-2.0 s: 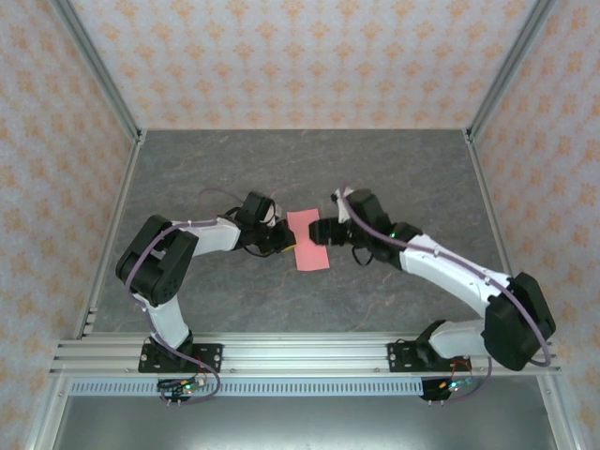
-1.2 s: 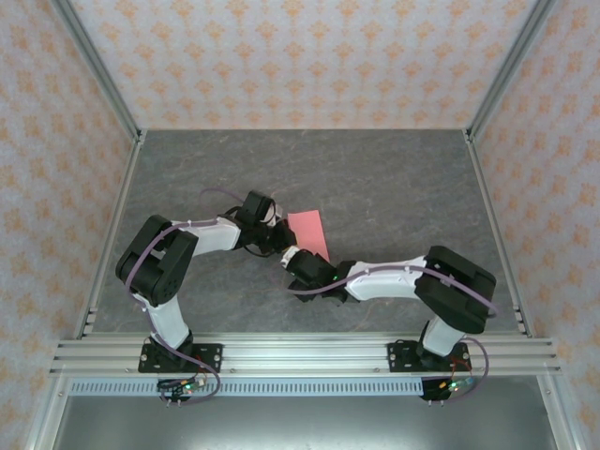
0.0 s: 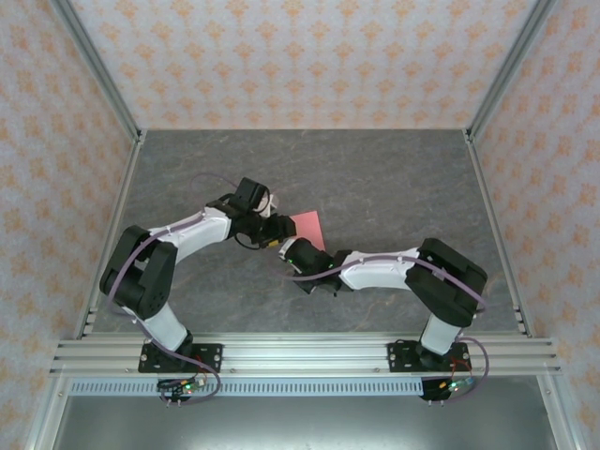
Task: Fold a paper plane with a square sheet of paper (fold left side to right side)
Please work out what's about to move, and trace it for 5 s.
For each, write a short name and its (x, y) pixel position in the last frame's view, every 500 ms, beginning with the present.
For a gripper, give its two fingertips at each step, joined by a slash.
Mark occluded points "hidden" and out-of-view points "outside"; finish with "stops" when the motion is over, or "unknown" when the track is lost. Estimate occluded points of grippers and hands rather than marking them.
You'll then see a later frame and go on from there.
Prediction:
robot's left gripper: (283, 240)/(295, 235) (304, 226)/(308, 225) (307, 232)/(310, 231) stops
robot's right gripper: (303, 269)/(303, 268) (302, 269)/(302, 268) (299, 264)/(300, 263) (309, 252)/(309, 251) (311, 252)/(312, 251) stops

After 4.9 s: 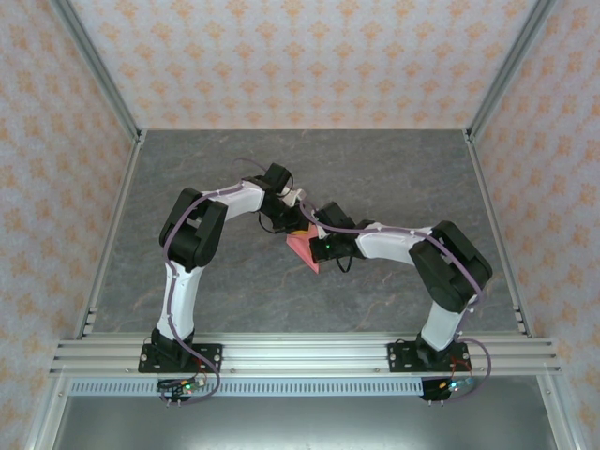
robot's left gripper: (307, 233)/(309, 233) (307, 233)/(309, 233) (306, 225)/(311, 223) (286, 226)/(288, 226) (304, 238)/(305, 238) (302, 248)/(303, 247) stops
robot's right gripper: (315, 251)/(315, 251) (315, 251)/(316, 251) (315, 252)/(315, 252) (314, 252)/(315, 251) (314, 251)/(314, 251) (313, 251)/(314, 251) (311, 251)/(314, 250) (306, 242)/(316, 239) (299, 265)/(307, 265) (300, 268)/(308, 268) (303, 270)/(309, 270)

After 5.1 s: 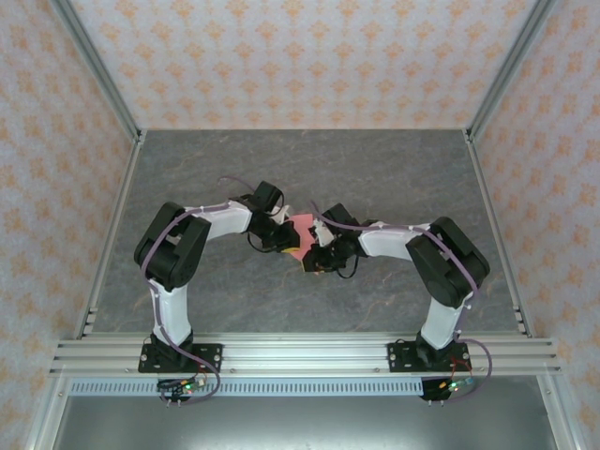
robot's left gripper: (297, 249)/(299, 248) (299, 246)/(301, 245) (308, 251)/(310, 251) (303, 254)/(305, 253) (300, 255)/(302, 255) (295, 257)/(297, 257) (295, 257)/(297, 257) (299, 251)/(301, 250) (301, 255)/(303, 255) (296, 256)/(297, 255) (271, 247)/(272, 246)

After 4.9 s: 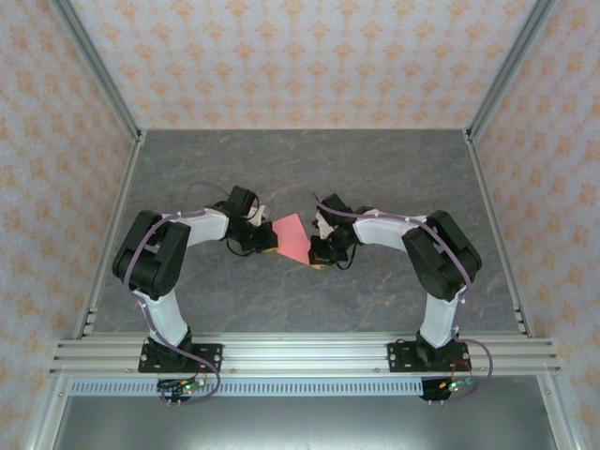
robot's left gripper: (276, 247)/(276, 247) (274, 238)/(275, 238) (290, 250)/(292, 250) (290, 250)/(291, 250) (290, 250)/(290, 250) (289, 250)/(290, 250) (289, 250)/(290, 249) (269, 224)/(282, 220) (268, 243)/(280, 236) (269, 242)/(281, 235) (274, 248)/(287, 240)
robot's right gripper: (313, 264)/(314, 264) (313, 264)/(314, 264) (313, 264)/(314, 264) (301, 259)/(301, 259) (302, 261)/(303, 261) (318, 264)/(319, 264) (331, 270)/(331, 270) (317, 241)/(332, 240) (305, 241)/(318, 240) (309, 243)/(310, 243) (310, 243)/(311, 243)

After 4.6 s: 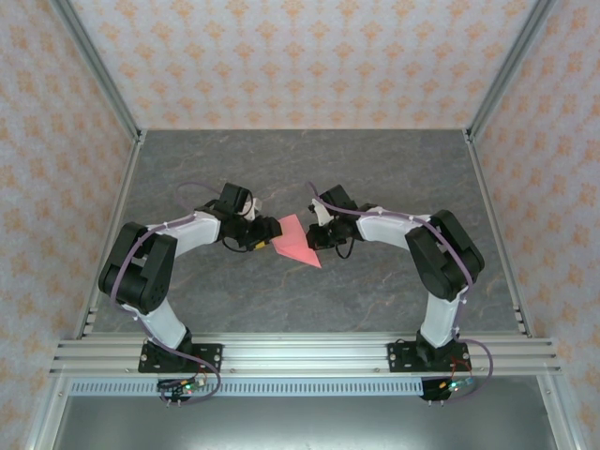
robot's left gripper: (269, 242)/(281, 235) (275, 247)/(288, 240) (284, 243)/(290, 240) (285, 239)/(292, 234) (287, 234)/(293, 230) (287, 233)/(294, 228) (283, 231)/(291, 226) (272, 226)/(284, 218) (266, 233)/(279, 224) (272, 239)/(282, 233) (282, 242)/(291, 237)
robot's right gripper: (309, 243)/(310, 243) (310, 243)/(311, 243) (309, 240)/(320, 238) (301, 256)/(318, 245) (298, 264)/(313, 252) (298, 259)/(310, 249) (302, 255)/(308, 251) (305, 252)/(307, 251) (306, 252)/(307, 251) (301, 253)/(303, 252) (300, 249)/(302, 249)

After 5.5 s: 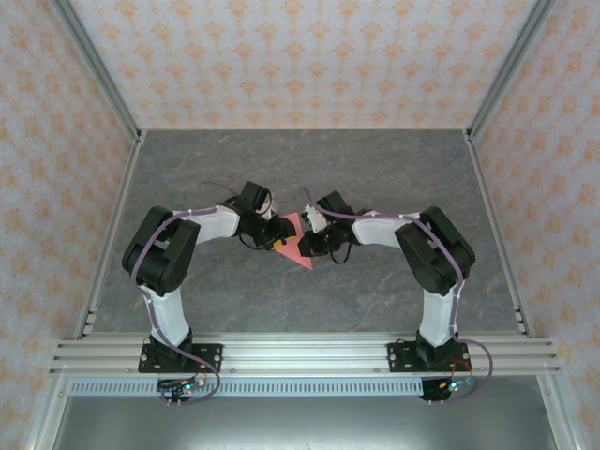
robot's right gripper: (299, 253)/(301, 252) (298, 252)/(300, 252) (296, 251)/(300, 250) (301, 244)/(309, 242) (306, 227)/(313, 228) (302, 229)/(306, 230) (298, 229)/(302, 231) (296, 230)/(300, 232) stops

